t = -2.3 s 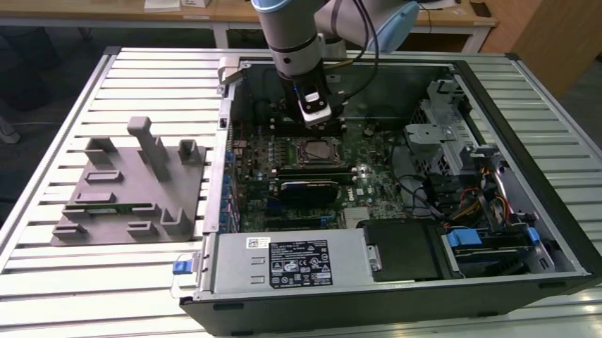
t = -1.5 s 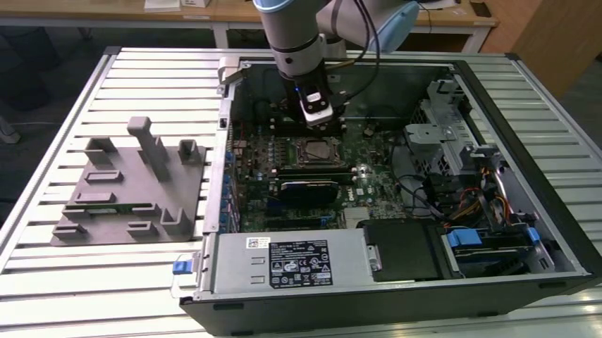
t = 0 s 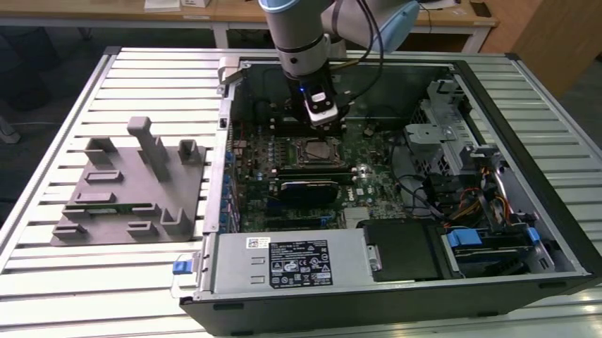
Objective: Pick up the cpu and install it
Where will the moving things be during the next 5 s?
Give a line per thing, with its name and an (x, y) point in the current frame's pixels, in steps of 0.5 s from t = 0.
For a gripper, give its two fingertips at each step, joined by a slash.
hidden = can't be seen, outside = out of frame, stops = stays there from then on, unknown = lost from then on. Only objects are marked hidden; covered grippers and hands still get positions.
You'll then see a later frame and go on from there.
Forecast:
gripper: (324, 136)/(323, 136) (324, 134)/(324, 134) (324, 131)/(324, 131) (325, 127)/(325, 127) (326, 123)/(325, 123) (326, 120)/(326, 120) (326, 120)/(326, 120) (326, 121)/(326, 121) (323, 123)/(322, 123) (318, 124)/(318, 124) (318, 125)/(318, 125)

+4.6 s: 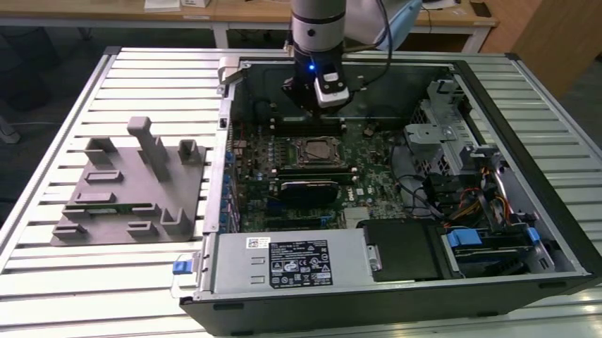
gripper: (318, 125)/(317, 125) (319, 126)/(318, 126) (320, 129)/(320, 129) (321, 133)/(321, 133) (321, 136)/(321, 136) stops

